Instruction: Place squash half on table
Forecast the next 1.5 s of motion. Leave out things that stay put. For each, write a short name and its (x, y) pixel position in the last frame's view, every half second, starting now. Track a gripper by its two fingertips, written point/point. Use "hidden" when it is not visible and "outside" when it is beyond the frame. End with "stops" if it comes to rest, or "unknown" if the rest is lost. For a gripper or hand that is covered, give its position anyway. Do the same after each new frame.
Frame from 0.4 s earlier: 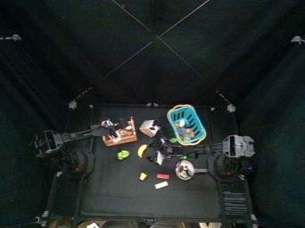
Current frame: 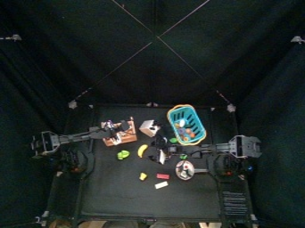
robot's left gripper: (117, 130)/(120, 137) (123, 144)/(123, 152) (126, 162)/(124, 170) (130, 168)/(127, 177)
robot's right gripper: (146, 157)/(148, 147) (153, 156)/(155, 146) (153, 157)/(155, 147) (153, 158)/(155, 149)

